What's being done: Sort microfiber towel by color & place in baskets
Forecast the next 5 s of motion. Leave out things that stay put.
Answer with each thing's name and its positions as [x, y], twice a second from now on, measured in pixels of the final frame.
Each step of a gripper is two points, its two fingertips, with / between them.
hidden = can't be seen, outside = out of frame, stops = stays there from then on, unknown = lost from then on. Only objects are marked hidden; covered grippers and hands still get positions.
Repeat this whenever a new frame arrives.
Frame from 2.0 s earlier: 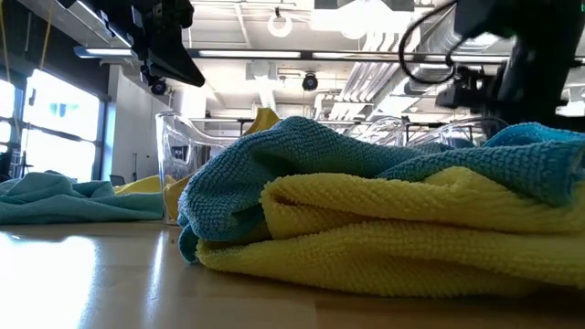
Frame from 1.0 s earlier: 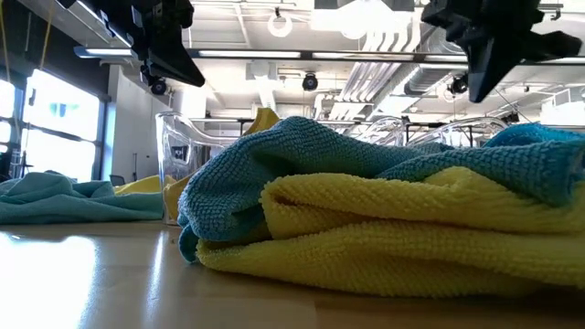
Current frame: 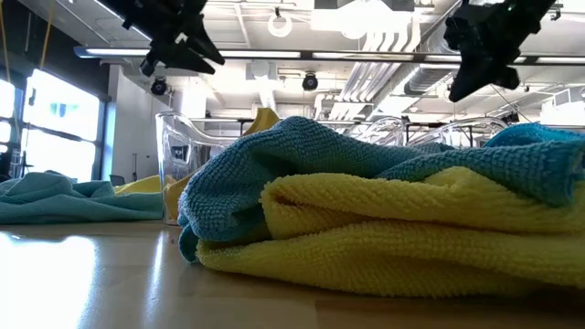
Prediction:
yellow towel: [163, 192] [163, 192] [163, 192] [162, 192] [163, 183] [180, 132] [254, 59] [308, 46] [265, 86] [258, 138] [261, 161]
robot's left gripper: [217, 72]/[225, 64] [208, 126]/[218, 122] [156, 165]/[167, 165] [143, 204]/[153, 206] [152, 159]/[152, 159] [194, 61]/[194, 61] outside outside [275, 45]/[275, 45] [281, 119]/[281, 119] [292, 194]/[307, 192]
robot's right gripper: [451, 102]/[451, 102] [431, 110]/[431, 110] [429, 119]/[429, 119] [428, 120]/[428, 120] [441, 128]/[441, 128] [445, 152]/[445, 152] [452, 133]/[452, 133] [462, 134]/[462, 134] stops

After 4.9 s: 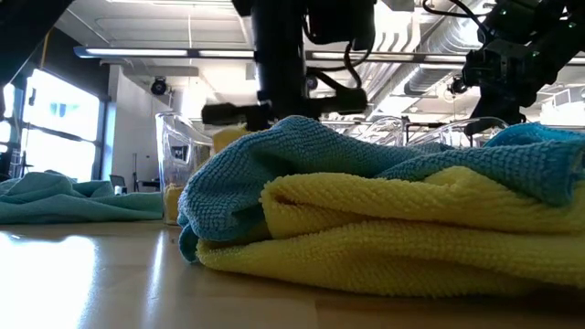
robot's left gripper: [285, 185]/[295, 185] [305, 165]/[331, 158] [293, 104]/[317, 96] [270, 118]/[293, 113] [264, 194]/[290, 194] [266, 170]/[292, 169] [273, 94]/[297, 87] [262, 62]/[283, 53] [211, 33]/[227, 24] [111, 42]/[117, 27] outside
robot's right gripper: [465, 134]/[465, 134] [465, 134]/[465, 134] [465, 134]/[465, 134] [465, 134]/[465, 134] [465, 134]/[465, 134] [465, 134]/[465, 134] [465, 134]/[465, 134] [465, 134]/[465, 134] [455, 106]/[455, 106] [435, 66]/[435, 66] [429, 46]/[429, 46]

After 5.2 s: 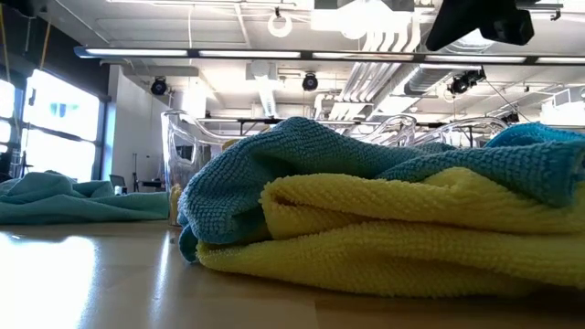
teal towel: hidden hidden hidden hidden hidden [85, 18] [148, 18] [170, 23] stops
yellow towel: hidden hidden hidden hidden hidden [26, 179] [56, 156] [63, 162] [66, 164] [68, 165] [72, 165]
robot's right gripper: [431, 50]/[431, 50] [425, 44]/[425, 44] [425, 44]/[425, 44] [425, 44]/[425, 44] [424, 44]/[424, 44] outside outside outside outside outside outside

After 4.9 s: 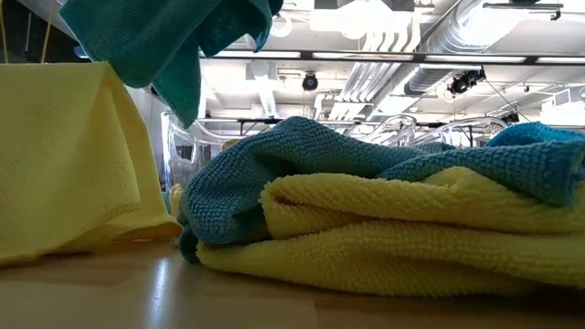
teal towel: [169, 25] [163, 18] [139, 13] [219, 7] [382, 32] [466, 44] [539, 102] [558, 146] [544, 158] stops
yellow towel: [68, 165] [90, 161] [64, 194] [44, 205] stops
robot's left gripper: outside [101, 53]/[97, 27] [27, 151]/[28, 133] outside outside outside [45, 7]/outside [63, 16]/outside stops
robot's right gripper: outside outside outside outside outside [452, 1]/[452, 2] [524, 66]/[525, 66] [566, 159]/[567, 159] [582, 174]/outside [533, 86]/[556, 89] [567, 160]/[583, 161]

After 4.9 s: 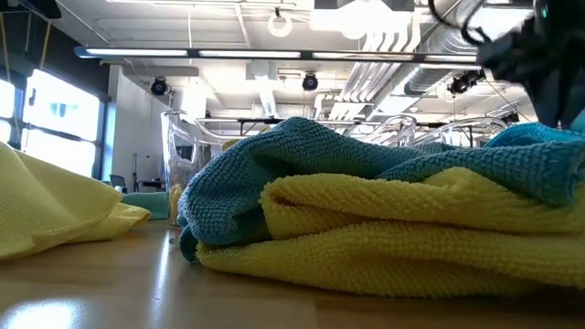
teal towel: [544, 158] [530, 166] [523, 166] [521, 166] [521, 166] [521, 166] [521, 166] [524, 159] [524, 156] [520, 162] [517, 165]
yellow towel: hidden hidden hidden hidden hidden hidden hidden hidden hidden [295, 142] [282, 92]
clear plastic basket: [523, 170] [523, 170] [523, 170] [523, 170] [523, 170] [523, 170] [523, 170] [526, 161] [527, 158] [521, 166] [517, 171]
robot's left gripper: [59, 16]/outside [63, 16]/outside [61, 16]/outside [74, 18]/outside [118, 34]/[114, 18] [150, 36]/[153, 26] [151, 38]/[155, 29] [152, 42]/[157, 33] [151, 42]/[155, 32] [149, 40]/[151, 31] [146, 42]/[146, 33]
robot's right gripper: [553, 137]/[571, 138] [572, 205]/outside [542, 140]/[558, 142] [483, 75]/[494, 79] [407, 62]/[415, 70] [324, 81]/[330, 87] [311, 132]/[316, 135] [295, 167]/[299, 168] [302, 192]/[306, 193] [300, 122]/[300, 122] [304, 17]/[304, 17]

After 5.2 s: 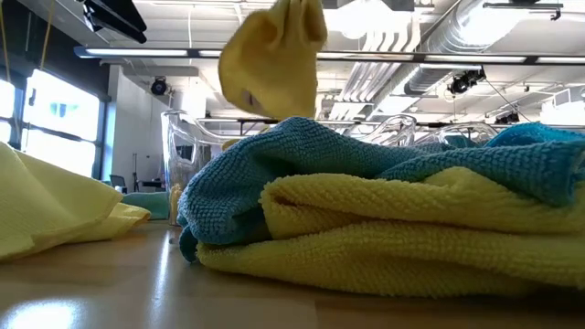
yellow towel: [273, 58] [314, 57] [298, 137] [317, 146] [311, 152] [311, 153] [314, 147] stops
robot's left gripper: [146, 42]/[146, 33] [144, 41]/[143, 32] [141, 41]/[139, 29] [132, 45]/[130, 34] [132, 45]/[130, 34] [126, 50]/[123, 40] [125, 50]/[121, 40] [124, 50]/[121, 40] [127, 50]/[126, 40] [134, 51]/[136, 43] [135, 52]/[139, 44]
robot's right gripper: outside outside [306, 96]/[306, 96] [308, 157]/[308, 157] [286, 177]/[288, 178] [275, 170]/[307, 175] [283, 79]/[314, 87] [328, 82]/[340, 83] [385, 125]/[386, 125] [425, 157]/[438, 157] [419, 185]/[439, 185]

